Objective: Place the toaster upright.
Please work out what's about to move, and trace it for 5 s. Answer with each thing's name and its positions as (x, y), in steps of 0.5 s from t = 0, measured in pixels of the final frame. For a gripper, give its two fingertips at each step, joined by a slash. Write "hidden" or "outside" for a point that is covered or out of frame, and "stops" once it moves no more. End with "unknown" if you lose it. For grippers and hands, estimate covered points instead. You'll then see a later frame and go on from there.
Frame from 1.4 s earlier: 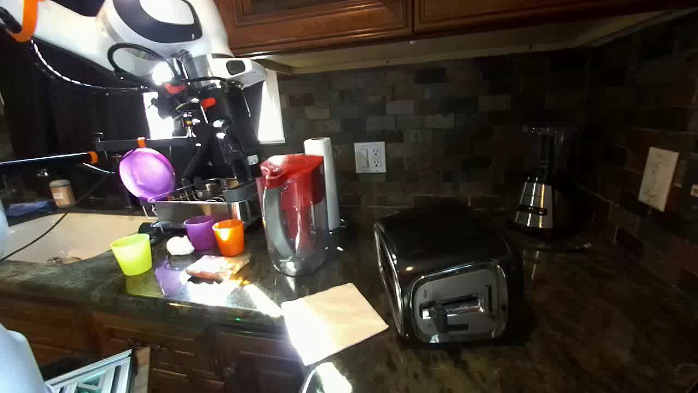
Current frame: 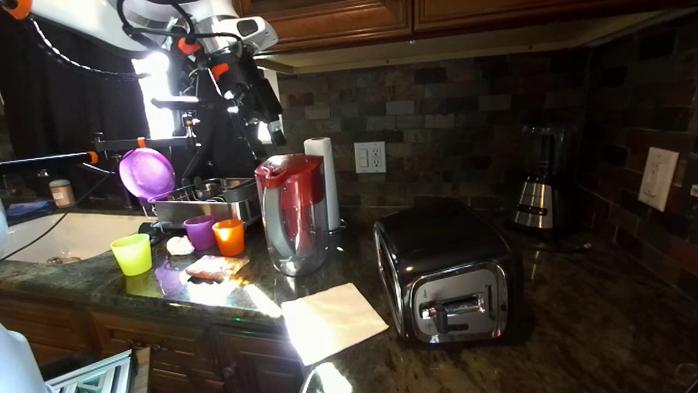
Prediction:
gripper: (280, 147)/(262, 158) (311, 132)/(281, 158) (331, 167)/(297, 195) (336, 183)/(301, 211) (336, 184)/(301, 211) (354, 191)/(318, 221) (381, 196)/(348, 231) (395, 207)/(366, 245) (396, 223)/(369, 258) (396, 226)/(371, 261) (402, 221)/(381, 257)

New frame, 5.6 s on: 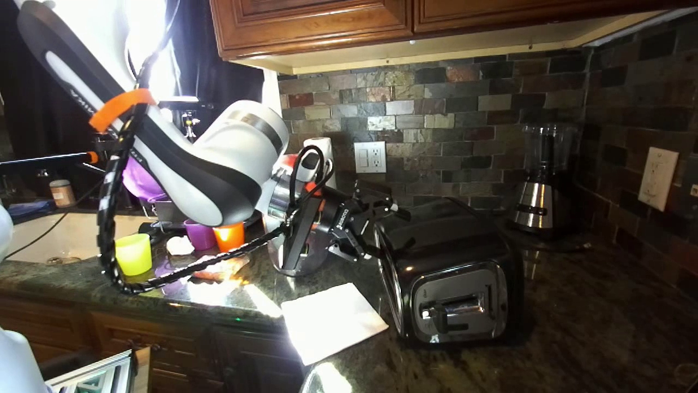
black and chrome toaster: (448, 272) (449, 272) (454, 270) (461, 267) (469, 265) (475, 262) (479, 260) (475, 259) (461, 262) (444, 264) (439, 269)
gripper: (408, 218)/(386, 254) (412, 217)/(392, 251) (416, 222)/(401, 247) (421, 218)/(407, 242) (434, 209)/(421, 230) (446, 203)/(431, 224) (460, 198)/(442, 217) (469, 195)/(446, 210) (472, 198)/(447, 209) (468, 211)/(444, 215) (466, 224)/(442, 224)

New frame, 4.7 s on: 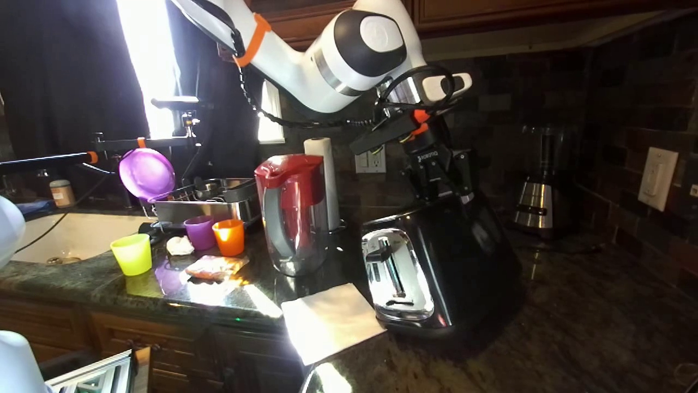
black and chrome toaster: (441, 266) (438, 271) (441, 276) (443, 279) stops
gripper: (467, 218)/(443, 219) (467, 227)/(443, 227) (474, 238)/(450, 235) (480, 252)/(456, 246) (481, 256)/(457, 249) (485, 260)/(454, 250) (481, 250)/(452, 243) (481, 219)/(451, 216) (448, 185)/(413, 186) (391, 188)/(361, 188) (354, 209)/(327, 205)

